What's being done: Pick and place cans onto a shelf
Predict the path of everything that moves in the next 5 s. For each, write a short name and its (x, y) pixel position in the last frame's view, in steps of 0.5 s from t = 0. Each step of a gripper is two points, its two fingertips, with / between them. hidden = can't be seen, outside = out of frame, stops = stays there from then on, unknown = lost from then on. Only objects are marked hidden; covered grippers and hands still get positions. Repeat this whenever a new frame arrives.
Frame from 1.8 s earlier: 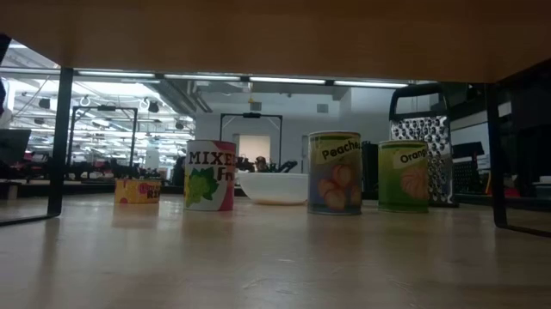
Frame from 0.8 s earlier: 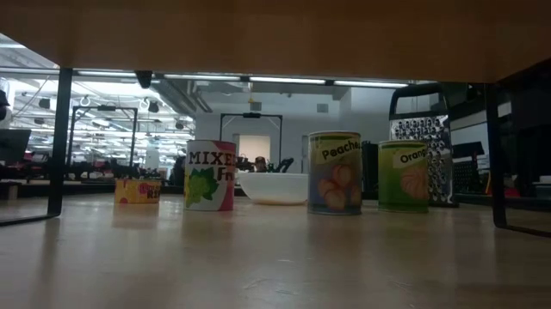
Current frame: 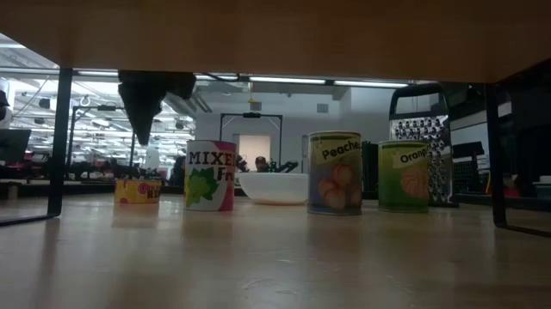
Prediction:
short yellow can: (137, 191) (137, 191) (137, 191) (137, 191) (137, 191) (137, 191) (138, 191) (145, 185) (174, 137) hidden hidden
left gripper: (143, 144)/(145, 145) (155, 153)/(155, 154) (159, 161)/(149, 164) (158, 173)/(146, 175) (158, 176)/(146, 178) (157, 186)/(145, 187) (156, 186)/(146, 187) (158, 179)/(152, 181) (180, 130)/(178, 133) outside outside

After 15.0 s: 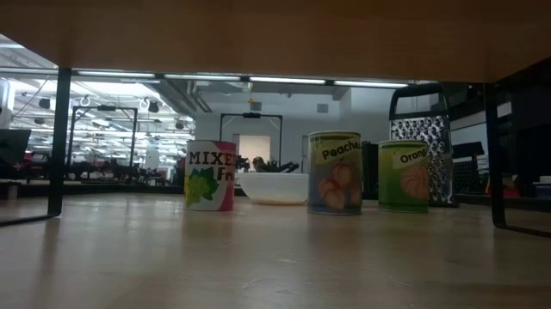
right gripper: outside outside outside outside outside outside outside outside outside (340, 82)/(333, 94) (343, 100)/(334, 110)

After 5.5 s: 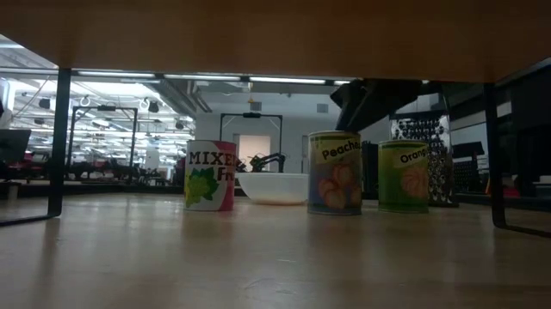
peaches can: (335, 173) (332, 173) (332, 173) (328, 142) hidden hidden hidden hidden hidden hidden hidden
right gripper: (349, 130)/(335, 136) (343, 134)/(332, 139) (341, 134)/(333, 139) (337, 102)/(331, 110) outside outside outside outside outside outside outside

